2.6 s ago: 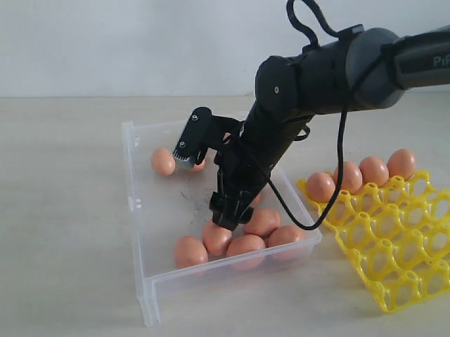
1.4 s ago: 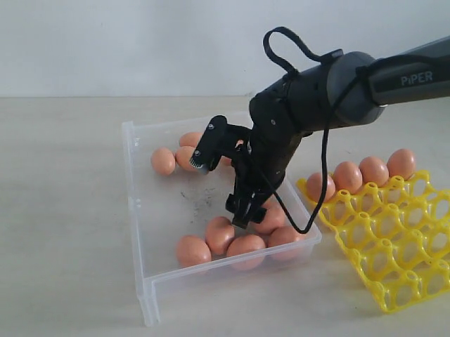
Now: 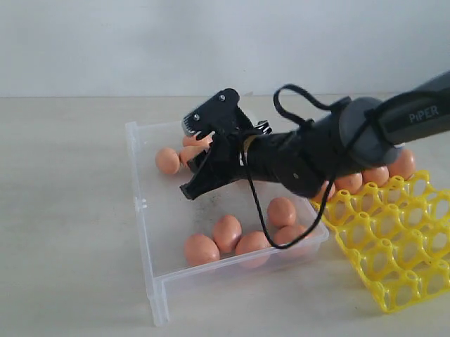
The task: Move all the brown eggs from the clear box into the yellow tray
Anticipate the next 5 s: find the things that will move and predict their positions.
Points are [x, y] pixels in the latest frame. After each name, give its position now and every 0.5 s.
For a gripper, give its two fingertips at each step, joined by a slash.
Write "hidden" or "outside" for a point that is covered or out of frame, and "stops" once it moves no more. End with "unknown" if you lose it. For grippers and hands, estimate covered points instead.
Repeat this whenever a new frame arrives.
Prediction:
brown egg: [203, 150] [217, 132] [281, 160] [333, 185] [343, 201] [347, 192] [342, 194] [341, 197] [346, 200] [353, 203] hidden
brown egg: hidden hidden hidden [246, 165] [251, 172] stops
brown egg: hidden hidden hidden [260, 182] [266, 188] stops
robot's right gripper: [189, 164]/[207, 149] [205, 141]/[228, 130] [284, 159]/[310, 152] [322, 185]/[350, 180] [330, 209]/[358, 205] [328, 188]/[355, 187] [322, 191]/[348, 190] [325, 198]/[352, 198] [326, 198]/[355, 199] [328, 196]/[369, 198] [331, 165]/[374, 168]

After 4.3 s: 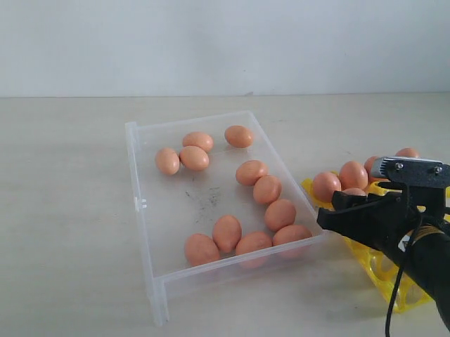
brown egg: [167, 161] [167, 161] [167, 161] [167, 161] [167, 161] [167, 161] [167, 159] [167, 156] [167, 154] [204, 135] [240, 117]
brown egg: [194, 158] [194, 158] [194, 158] [194, 158] [194, 158] [195, 159] [194, 160] [193, 161] [191, 162] [202, 165] [213, 168]
robot's right gripper: [333, 197]/[363, 199] [328, 187]/[370, 189] [304, 151]/[344, 149] [259, 212]/[296, 189] [190, 147]/[221, 131] [178, 173]/[207, 146] [185, 169]/[211, 148] [172, 161]/[198, 141] [175, 166]/[193, 153] [142, 118]/[164, 108] [182, 118]/[207, 112]

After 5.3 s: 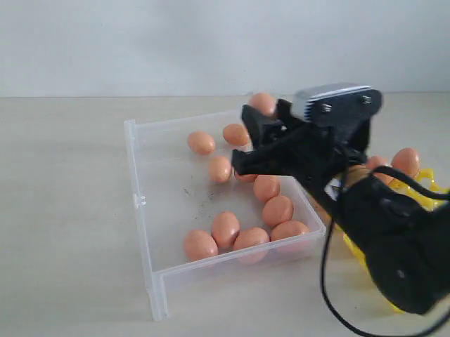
brown egg: [262, 106] [368, 163] [404, 187] [393, 189] [388, 192] [384, 194] [380, 198] [378, 201] stops
robot's right gripper: [250, 113]/[279, 107] [372, 184]/[405, 184] [392, 171]/[426, 177] [383, 182]/[416, 190] [366, 186]/[397, 192] [362, 191]/[393, 195] [357, 191]/[389, 196] [353, 181]/[398, 187] [348, 99]/[396, 102] [281, 137]/[323, 126] [188, 147]/[225, 151]

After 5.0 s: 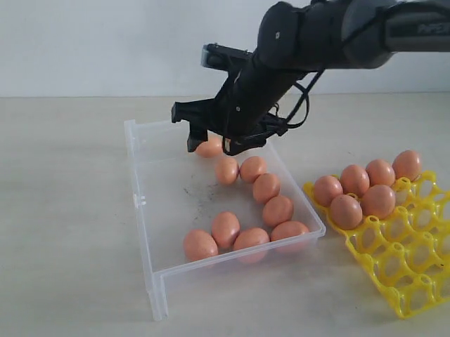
brown egg: [226, 171] [231, 171] [228, 172] [225, 173] [222, 168] [208, 132] [262, 115] [367, 120] [442, 134] [418, 169] [418, 183]
brown egg: [208, 146] [207, 147] [208, 149] [210, 152] hidden hidden hidden hidden [224, 145] stops
brown egg: [253, 169] [257, 173] [259, 173] [261, 173] [260, 175] hidden hidden hidden [258, 173] stops
robot's right gripper: [188, 147]/[225, 151] [211, 155]/[246, 158] [213, 159]/[248, 162] [205, 177]/[236, 180] [204, 172]/[227, 173] [170, 135]/[193, 129] [213, 137]/[238, 130] [401, 188]/[439, 190] [422, 125]/outside [391, 169]/[419, 174] [401, 174]/[431, 177]

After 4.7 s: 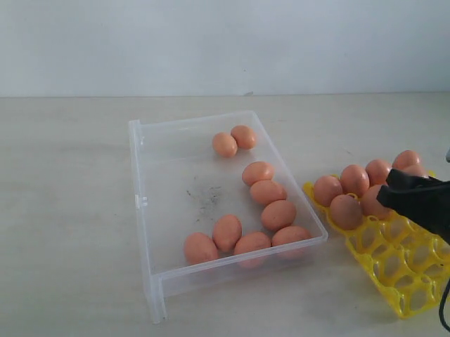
yellow egg tray: [401, 238] [401, 238] [401, 238] [398, 235] [393, 234] stops
brown egg: [346, 212] [346, 212] [346, 212] [344, 208] [338, 205] stops
brown egg: [378, 201] [377, 201] [375, 201] [373, 199] [368, 199] stops
brown egg: [413, 179] [420, 185] [413, 184] [408, 183] [401, 192] stops
robot's right gripper: [387, 174]/[415, 179] [399, 178]/[430, 181] [389, 179]/[418, 181] [384, 177]/[412, 180] [380, 167]/[423, 170] [395, 105]/[447, 96] [401, 82]/[444, 61] [312, 71]/[340, 62] [252, 88]/[280, 87] [242, 105]/[268, 111] [208, 119]/[240, 115]

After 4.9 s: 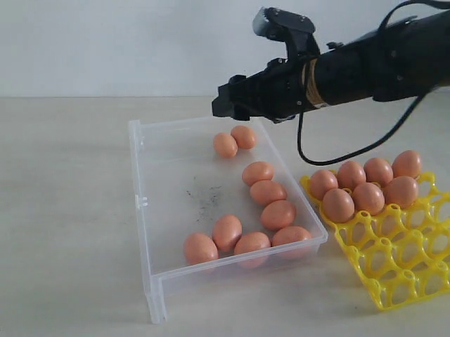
clear plastic box: [219, 206] [219, 206] [219, 206] [219, 206] [219, 206] [219, 206] [219, 206] [219, 206] [220, 201] [220, 195] [216, 186]
brown egg: [225, 145] [225, 145] [225, 145] [225, 145] [225, 145] [225, 145] [225, 145] [225, 145] [224, 141] [218, 132] [205, 100]
brown egg: [243, 137] [243, 137] [243, 137] [243, 137] [243, 137] [243, 137] [243, 137] [243, 137] [245, 136] [246, 139] [240, 153]
brown egg: [278, 215] [278, 215] [278, 215] [278, 215] [278, 215] [278, 215] [278, 215] [278, 215] [278, 212] [278, 208] [279, 204]
brown egg: [291, 242] [291, 242] [291, 242] [291, 242] [291, 242] [291, 242] [291, 242] [291, 242] [290, 238] [289, 229] [284, 210]
brown egg: [252, 250] [252, 250] [252, 250] [252, 250] [252, 250] [252, 250] [252, 250] [252, 250] [251, 245] [250, 237] [250, 225]
brown egg: [227, 232] [227, 232] [227, 232] [227, 232] [227, 232] [227, 232] [227, 232] [227, 232] [227, 228] [226, 221] [223, 212]
brown egg: [200, 251] [200, 251] [200, 251] [200, 251] [200, 251] [200, 251] [200, 251] [200, 251] [200, 245] [201, 238] [202, 229]
robot's right gripper: [210, 109]/[242, 108] [210, 110]/[232, 96] [158, 23]/[158, 20] outside [137, 22]/[137, 22] [267, 78]/[267, 78] [218, 133]/[246, 122] [201, 132]/[230, 124] [213, 155]/[234, 146] [197, 136]/[216, 129] [189, 109]/[210, 101]

